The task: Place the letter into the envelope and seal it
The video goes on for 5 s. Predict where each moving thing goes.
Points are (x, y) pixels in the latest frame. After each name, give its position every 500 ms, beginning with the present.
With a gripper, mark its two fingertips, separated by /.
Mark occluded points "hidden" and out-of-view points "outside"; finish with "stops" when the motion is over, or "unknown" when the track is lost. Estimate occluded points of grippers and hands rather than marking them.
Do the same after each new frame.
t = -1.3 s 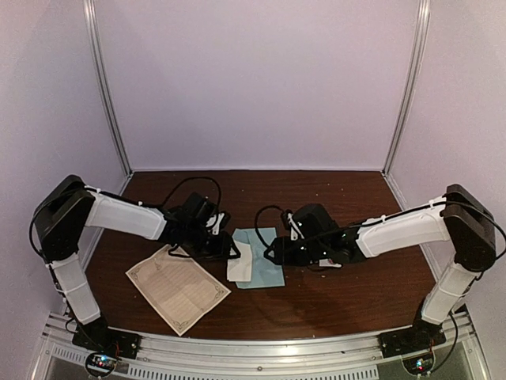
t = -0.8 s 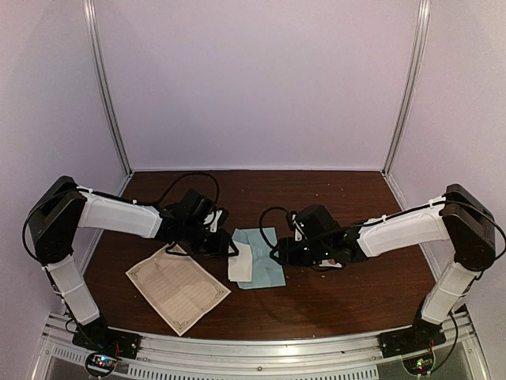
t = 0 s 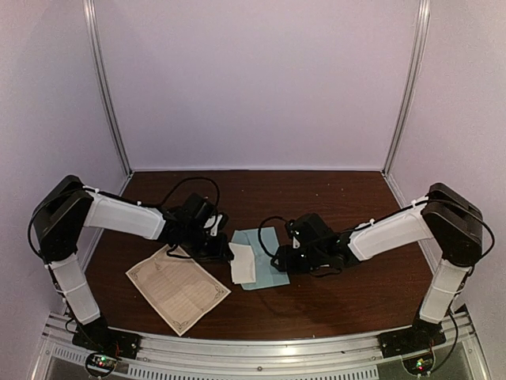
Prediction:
light blue envelope: (259, 259) (255, 260) (250, 260) (245, 261) stops
robot's left gripper: (231, 258)/(233, 258) (231, 261)/(231, 261) (231, 262)/(232, 262) (235, 263)/(235, 263) (230, 262)/(237, 261) (229, 260)/(237, 260) (231, 261)/(234, 261) (233, 261)/(234, 261) (235, 260)/(236, 260) (200, 213)/(220, 211) (140, 255)/(156, 243)
robot's right gripper: (272, 262)/(286, 264) (267, 262)/(278, 264) (261, 266)/(272, 268) (258, 269)/(269, 271) (264, 267)/(276, 268) (263, 266)/(276, 268) (258, 264)/(269, 266) (256, 263)/(266, 265) (256, 262)/(266, 264) (271, 241)/(287, 244) (278, 241)/(297, 244)

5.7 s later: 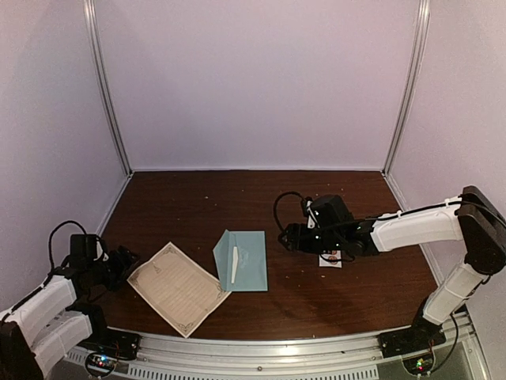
letter with ornate border: (179, 289) (179, 290) (182, 289) (185, 287) (167, 244) (186, 197) (226, 177) (228, 183) (231, 185) (239, 184) (249, 187)
robot's left gripper: (127, 276)/(139, 256) (125, 279)/(137, 257) (133, 281)/(141, 265) (144, 275)/(144, 275) (124, 200)/(124, 200) (187, 166)/(187, 166) (200, 139)/(200, 139) (201, 144)/(201, 144) (199, 141)/(199, 141) (200, 142)/(200, 142) (198, 137)/(195, 143)
robot's right gripper: (279, 238)/(299, 241) (279, 239)/(298, 243) (277, 242)/(297, 245) (275, 240)/(294, 244) (282, 231)/(302, 235) (282, 200)/(305, 202) (279, 196)/(294, 191) (261, 209)/(271, 202) (262, 204)/(264, 202) (262, 203)/(262, 203) (279, 191)/(279, 191)

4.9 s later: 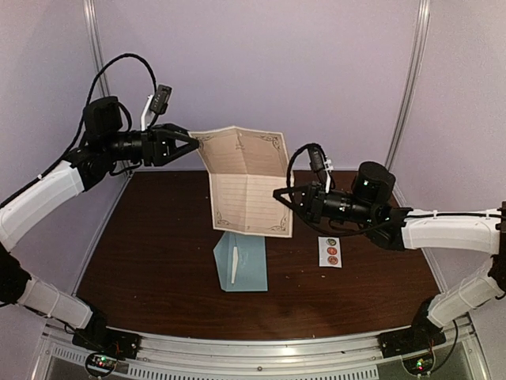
letter with ornate border: (247, 182) (258, 211) (265, 226) (267, 237) (268, 242) (262, 245) (267, 227) (269, 222) (272, 217) (262, 219) (254, 226)
robot's left gripper: (202, 139)/(198, 144) (175, 105)/(178, 112) (241, 173)/(245, 183) (260, 211)/(259, 217) (258, 218)/(257, 222) (255, 225)/(255, 225) (254, 206)/(254, 206) (256, 208)/(256, 208) (253, 215)/(253, 218) (251, 216)/(251, 216) (250, 212)/(250, 212)
robot's right gripper: (275, 193)/(275, 193) (287, 198)/(287, 198) (285, 209)/(285, 209) (282, 221)/(282, 221) (283, 223)/(283, 223) (285, 217)/(289, 211) (303, 201)/(308, 193) (294, 212)/(294, 211) (297, 206)/(297, 206) (302, 197)/(310, 193) (288, 197)/(298, 188)

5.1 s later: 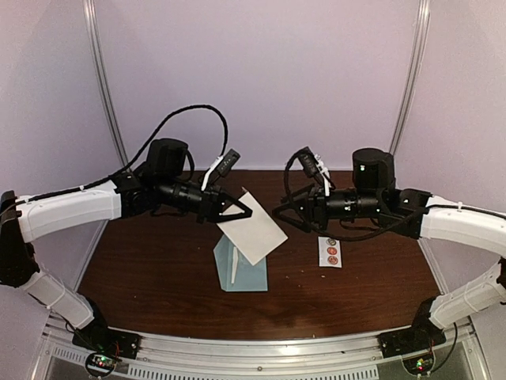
letter with ornate border: (251, 228) (252, 230) (252, 226) (251, 235) (250, 233) (248, 233) (258, 211) (257, 183) (246, 188) (243, 186) (236, 185)
robot's left gripper: (250, 213)/(250, 213) (250, 216)/(250, 216) (247, 206)/(248, 212) (244, 191)/(246, 205) (248, 212)/(248, 212) (247, 211)/(247, 211) (232, 188)/(238, 203) (227, 178)/(233, 186) (238, 185)/(237, 190) (237, 186)/(237, 187) (229, 184)/(229, 185)
robot's right gripper: (273, 212)/(282, 201) (260, 230)/(264, 224) (261, 226)/(261, 226) (262, 234)/(262, 234) (261, 233)/(261, 233) (267, 240)/(267, 239) (274, 225)/(274, 225) (274, 198)/(274, 198) (262, 204)/(262, 204) (263, 201)/(263, 201) (271, 196)/(276, 189)

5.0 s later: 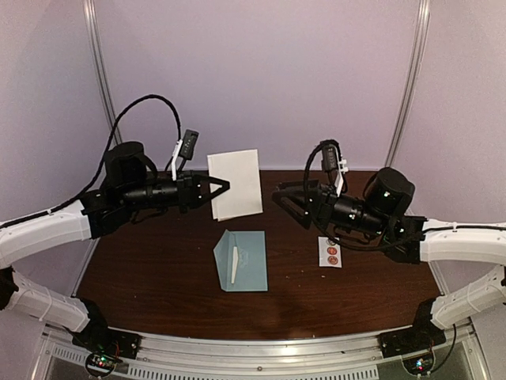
letter with ornate border: (236, 184) (221, 211) (217, 230) (212, 249) (212, 258) (213, 261) (213, 262) (215, 262) (216, 263) stops
robot's left gripper: (228, 185)/(228, 185) (215, 226)/(215, 226) (210, 242)/(211, 242) (208, 251)/(208, 251) (208, 257)/(208, 257) (208, 260)/(208, 260) (208, 263)/(208, 263) (210, 260)/(210, 260) (211, 261)/(211, 261) (213, 265)/(214, 265) (216, 264)/(216, 264)
robot's right gripper: (273, 195)/(278, 187) (272, 201)/(290, 202) (263, 235)/(284, 237) (259, 252)/(279, 255) (257, 261)/(275, 263) (255, 264)/(271, 266) (252, 266)/(266, 268) (252, 266)/(265, 268) stops

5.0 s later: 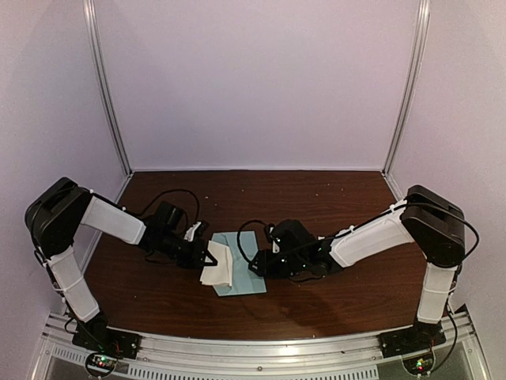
letter with ornate border: (219, 264) (225, 264) (230, 261) stops
robot's left gripper: (216, 264)/(217, 264) (223, 263)/(223, 263) (227, 259)/(228, 259) (218, 252)/(228, 251) (212, 250)/(224, 249) (214, 255)/(223, 254) (221, 258)/(223, 258) (227, 258)/(228, 258) (222, 252)/(228, 252) (216, 260)/(222, 260) (218, 263)/(224, 262)

